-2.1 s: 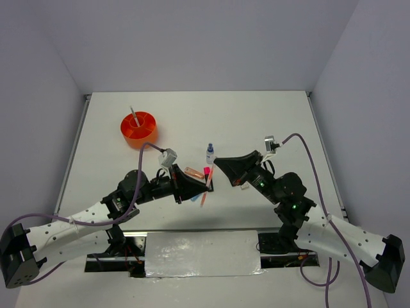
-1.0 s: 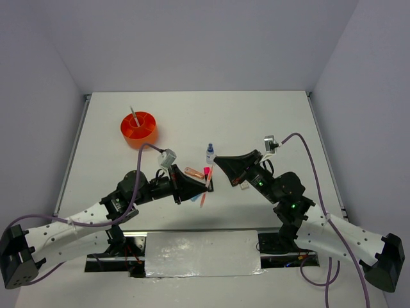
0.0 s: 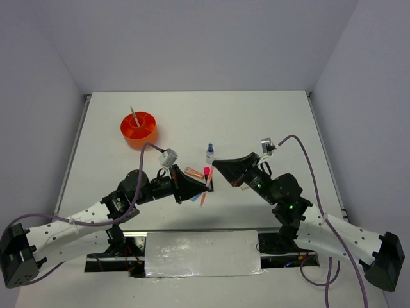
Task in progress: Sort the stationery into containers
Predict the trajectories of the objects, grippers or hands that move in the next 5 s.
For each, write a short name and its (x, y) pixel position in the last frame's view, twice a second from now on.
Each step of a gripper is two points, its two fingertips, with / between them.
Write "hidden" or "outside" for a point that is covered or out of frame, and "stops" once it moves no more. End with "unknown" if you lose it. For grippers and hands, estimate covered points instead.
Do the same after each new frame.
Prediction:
slim orange pen: (207, 186) (207, 183) (208, 179) (208, 176) (209, 178) (206, 185) (206, 186) (206, 185) (205, 178) (207, 177) (208, 181)
robot's left gripper: (206, 186)/(207, 187) (207, 183)/(207, 183) (208, 178)/(208, 178) (208, 177)/(208, 178) (208, 178)/(209, 180) (197, 154)/(208, 170) (201, 153)/(211, 163) (207, 161)/(209, 163) (207, 155)/(209, 157) (208, 155)/(210, 156) (208, 159)/(210, 161)
robot's right gripper: (214, 161)/(214, 160) (212, 162)/(213, 162) (208, 170)/(210, 166) (205, 172)/(206, 170) (204, 171)/(205, 169) (201, 176)/(202, 174) (198, 181)/(199, 180) (199, 180)/(200, 178) (197, 171)/(198, 169) (201, 169)/(202, 167) (201, 176)/(202, 174)

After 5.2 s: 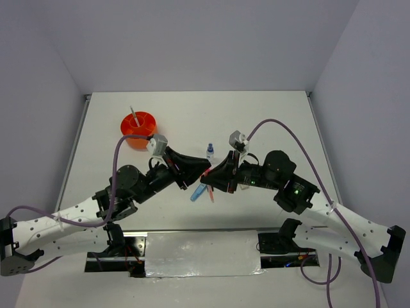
slim orange pen: (208, 182) (188, 165) (166, 146) (142, 125) hidden hidden hidden (131, 121) stops
robot's left gripper: (208, 161)/(211, 164) (203, 164)/(207, 169) (199, 163)/(201, 165) (134, 111)/(137, 110) (123, 99)/(126, 98) (127, 103)/(130, 102) (118, 109)/(139, 101) (175, 128)/(196, 129) (202, 145)/(220, 154) (204, 142)/(216, 148) (205, 143)/(211, 145)
robot's right gripper: (200, 178)/(201, 176) (197, 176)/(197, 174) (193, 185)/(200, 164) (215, 180)/(227, 161) (212, 191)/(222, 173) (210, 192)/(220, 174) (211, 190)/(221, 173) (233, 172)/(249, 164) (235, 176)/(252, 168) stops

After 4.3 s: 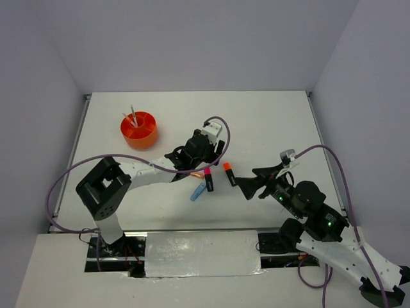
small blue-capped spray bottle: hidden hidden (184, 117) (164, 109) (145, 109) hidden hidden hidden (136, 114) stops
robot's left gripper: (205, 144)/(221, 151) (206, 143)/(211, 145) (190, 122)/(196, 123) (138, 79)/(144, 78) (132, 95)/(138, 93) (131, 100)/(136, 98) (126, 104)/(139, 99) (131, 97)/(152, 90) (181, 143)/(204, 142) (185, 163)/(207, 162) (185, 170)/(201, 157)
robot's right gripper: (234, 176)/(251, 168) (234, 177)/(251, 168) (234, 177)/(251, 168) (232, 178)/(249, 169) (229, 179)/(245, 169) (231, 179)/(247, 169) (230, 180)/(247, 169) (229, 179)/(246, 169) (235, 172)/(256, 170) (232, 180)/(253, 176) (229, 182)/(249, 177)

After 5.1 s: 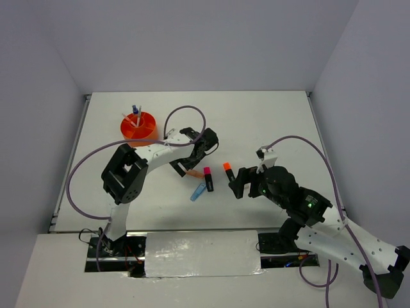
translucent orange tube: (194, 173) (194, 173) (188, 174) (162, 155) (129, 125) (121, 117) (123, 119) (123, 120) (125, 126) (128, 132) (129, 133)
robot's left gripper: (181, 173)/(194, 159) (183, 177)/(194, 165) (185, 175)/(189, 170) (147, 132)/(154, 128) (112, 108)/(119, 106) (120, 109)/(126, 108) (117, 114)/(123, 112) (118, 115)/(124, 114) (116, 120)/(124, 117) (105, 117)/(122, 110) (152, 111)/(176, 113)
robot's right gripper: (229, 182)/(249, 177) (227, 184)/(247, 177) (228, 184)/(247, 177) (228, 184)/(247, 177) (223, 186)/(240, 178) (221, 188)/(239, 179) (221, 189)/(238, 180) (220, 190)/(237, 180) (221, 190)/(237, 180) (221, 188)/(239, 179) (233, 171)/(253, 173)

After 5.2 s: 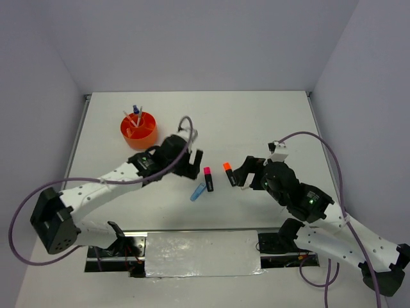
translucent blue tube: (198, 192) (198, 192) (197, 192) (172, 171) (112, 118) (123, 121) (123, 123) (122, 125) (127, 131) stops
robot's left gripper: (178, 162)/(199, 169) (187, 181)/(205, 191) (194, 182)/(207, 190) (182, 171)/(189, 173) (104, 112)/(109, 107) (120, 115)/(123, 112) (118, 116)/(121, 114) (117, 118)/(120, 116) (113, 120)/(121, 113) (106, 112)/(123, 98) (114, 156)/(135, 149)
robot's right gripper: (234, 171)/(255, 172) (228, 178)/(249, 177) (227, 179)/(248, 176) (227, 179)/(247, 176) (223, 182)/(243, 177) (221, 184)/(240, 177) (220, 186)/(238, 179) (220, 186)/(238, 178) (220, 186)/(238, 178) (213, 186)/(232, 179) (209, 184)/(218, 180)

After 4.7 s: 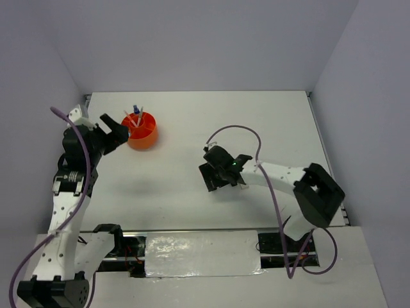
pink-capped black highlighter: (209, 179) (205, 180) (197, 174) (201, 167) (204, 168) (203, 166) (201, 158) hidden hidden hidden (149, 121)
robot's left gripper: (108, 138)/(127, 127) (117, 158)/(137, 152) (155, 155)/(170, 152) (185, 156)/(198, 155) (185, 149)/(198, 148) (200, 156)/(208, 155) (202, 152)/(204, 152) (166, 104)/(169, 103) (145, 96)/(149, 95) (141, 105)/(150, 104) (137, 103)/(157, 99)
robot's right gripper: (209, 186)/(225, 179) (209, 182)/(214, 180) (197, 181)/(202, 178) (196, 173)/(202, 170) (202, 174)/(208, 172) (200, 173)/(206, 170) (194, 176)/(214, 167) (212, 171)/(233, 163) (216, 175)/(237, 167) (214, 178)/(235, 169) (216, 171)/(236, 165)

